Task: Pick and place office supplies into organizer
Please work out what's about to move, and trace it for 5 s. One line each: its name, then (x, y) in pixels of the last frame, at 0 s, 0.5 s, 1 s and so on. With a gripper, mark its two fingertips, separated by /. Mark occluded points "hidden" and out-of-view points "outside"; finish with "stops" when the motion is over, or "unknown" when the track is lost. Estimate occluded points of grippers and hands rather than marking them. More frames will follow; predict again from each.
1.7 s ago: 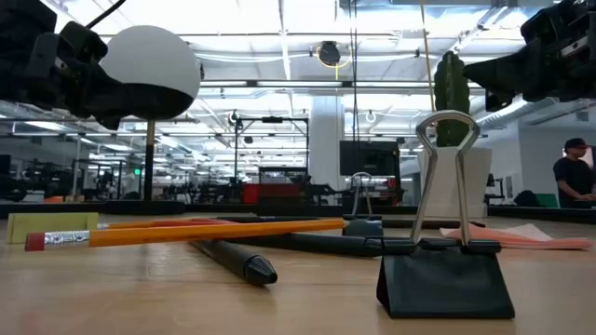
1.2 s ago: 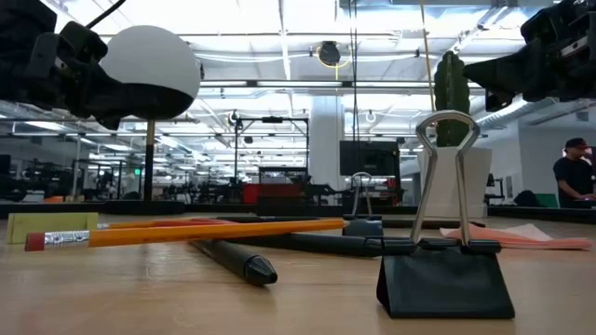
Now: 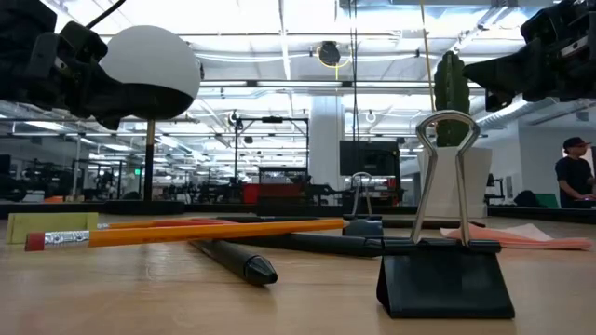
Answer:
black pen: (428, 223) (428, 223) (428, 223) (428, 223) (428, 223) (428, 223) (428, 223) (428, 223) (428, 223) (426, 223) (383, 189)
robot's left gripper: (158, 106)/(155, 102) (160, 88)/(157, 83) (158, 38)/(156, 30) (163, 62)/(163, 56) (166, 74)/(167, 67) (167, 73)/(168, 66) (168, 75)/(168, 68) (168, 75)/(168, 68) (168, 75)/(168, 68) (168, 70)/(168, 63) (162, 37)/(158, 29)
robot's right gripper: (466, 86)/(466, 86) (466, 55)/(466, 55) (467, 24)/(467, 24) (433, 12)/(433, 12) (376, 105)/(376, 105) (420, 168)/(416, 172) (441, 197)/(438, 197) (455, 216)/(450, 216) (461, 241)/(456, 237) (459, 244)/(458, 243) (410, 212)/(410, 212)

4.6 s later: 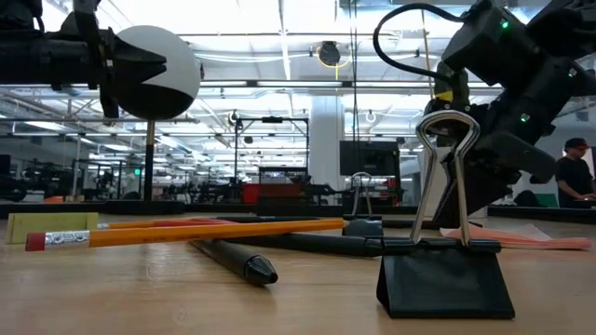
black pen: (426, 223) (372, 181) (332, 128) (320, 86) (319, 58) (319, 52) (319, 52) (319, 53) stops
robot's left gripper: (168, 65)/(167, 58) (163, 40)/(160, 32) (174, 42)/(170, 34) (233, 31)/(232, 24) (265, 24)/(265, 16) (284, 31)/(285, 12) (283, 47)/(287, 22) (286, 46)/(289, 24) (307, 46)/(311, 26) (308, 38)/(309, 34) (308, 40)/(309, 36)
robot's right gripper: (452, 239)/(451, 238) (402, 205)/(401, 205) (349, 138)/(349, 138) (333, 100)/(334, 101) (331, 70)/(331, 71) (331, 68)/(331, 69) (331, 68)/(331, 69) (331, 70)/(331, 71) (331, 73)/(331, 74) (331, 74)/(331, 75) (332, 84)/(333, 93)

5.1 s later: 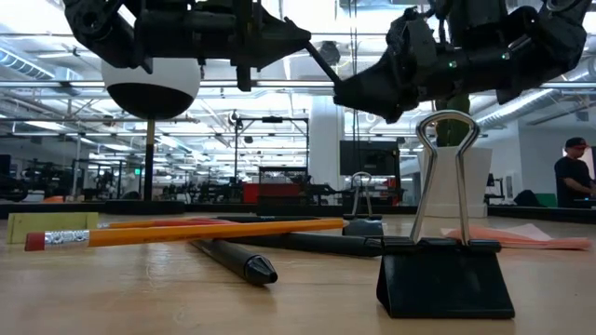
black pen: (318, 58) (297, 78) (296, 89) (292, 128) (284, 145) (283, 169) (280, 183) stops
robot's left gripper: (308, 40)/(309, 37) (289, 62)/(291, 60) (292, 76)/(294, 75) (290, 113)/(293, 113) (282, 126)/(286, 125) (282, 130)/(288, 129) (289, 136)/(295, 134) (301, 144)/(307, 142) (304, 128)/(310, 125) (289, 79)/(295, 77) (283, 84)/(288, 82)
robot's right gripper: (336, 92)/(336, 101) (377, 92)/(373, 102) (378, 97)/(375, 106) (378, 96)/(375, 105) (378, 96)/(375, 105) (378, 96)/(375, 105) (378, 97)/(376, 106) (386, 122)/(382, 129) (392, 146)/(379, 151) (372, 166)/(361, 168) (355, 195)/(345, 195)

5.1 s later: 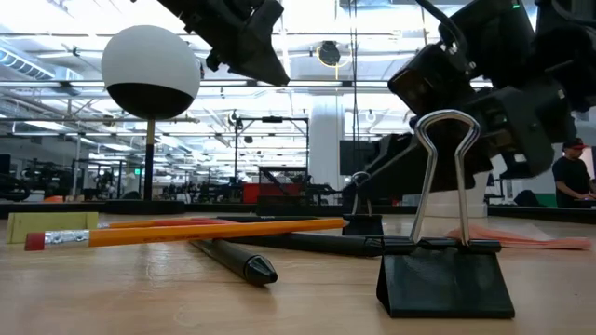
black binder clip: (362, 213) (362, 213) (331, 171) (299, 135) (286, 140) (287, 170) (288, 177) (288, 195) stops
robot's left gripper: (283, 84)/(288, 82) (280, 88)/(286, 87) (273, 104)/(278, 104) (261, 60)/(265, 57) (255, 53)/(259, 51) (255, 53)/(259, 51) (256, 51)/(261, 49) (257, 52)/(261, 49) (257, 55)/(261, 52) (261, 51)/(265, 48) (264, 50)/(268, 46)
robot's right gripper: (354, 190)/(345, 191) (349, 191)/(349, 191) (320, 153)/(320, 153) (293, 115)/(293, 115) (290, 123)/(290, 123) (287, 160)/(287, 160) (289, 164)/(291, 164) (285, 163)/(287, 164) (285, 155)/(286, 155) (308, 123)/(308, 123) (360, 133)/(359, 133)

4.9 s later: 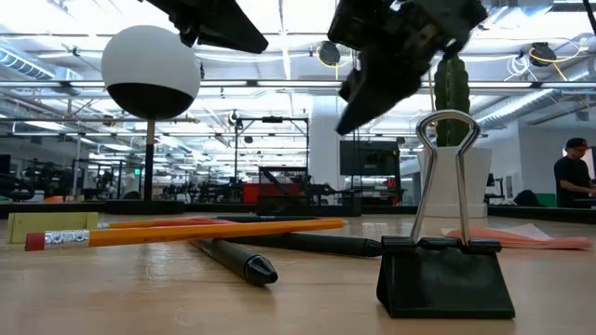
pink sticky note pad: (514, 237) (514, 237) (514, 237) (514, 237) (506, 239) (479, 233) (453, 227) stops
robot's left gripper: (264, 50)/(268, 46) (265, 50)/(268, 46) (268, 53)/(271, 49) (270, 50)/(274, 46) (271, 49)/(274, 44) (271, 49)/(274, 44) (271, 57)/(274, 52) (272, 64)/(275, 59) (274, 59)/(277, 54) stops
robot's right gripper: (345, 129)/(345, 129) (426, 163)/(426, 163) (477, 154)/(472, 156) (524, 212)/(490, 220) (511, 239)/(478, 233) (472, 242)/(448, 229) (433, 163)/(418, 160) (431, 219)/(421, 210) (430, 232)/(424, 220) (439, 230)/(435, 217) (441, 228)/(441, 228)

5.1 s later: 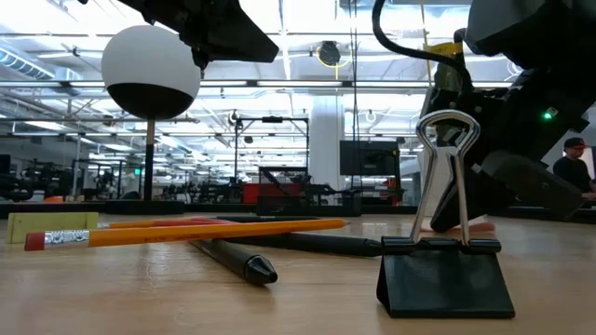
pink sticky note pad: (453, 224) (438, 217) (427, 224) (427, 224) (427, 224) (426, 224) (419, 224) (407, 223) (404, 224) (411, 225) (411, 225)
robot's left gripper: (275, 57)/(278, 52) (275, 57)/(277, 51) (275, 58)/(277, 52) (275, 58)/(277, 52) (275, 58)/(277, 52) (275, 57)/(277, 52) (275, 57)/(277, 51) (275, 58)/(277, 53) (286, 76)/(288, 68) (304, 128)/(306, 123) (343, 162)/(346, 160)
robot's right gripper: (441, 226)/(441, 226) (420, 202)/(420, 202) (404, 167)/(404, 167) (432, 196)/(428, 191) (459, 231)/(445, 213) (469, 252)/(457, 235) (468, 263)/(466, 260) (437, 247)/(437, 247) (421, 220)/(419, 219) (421, 162)/(420, 166) (438, 188)/(441, 191)

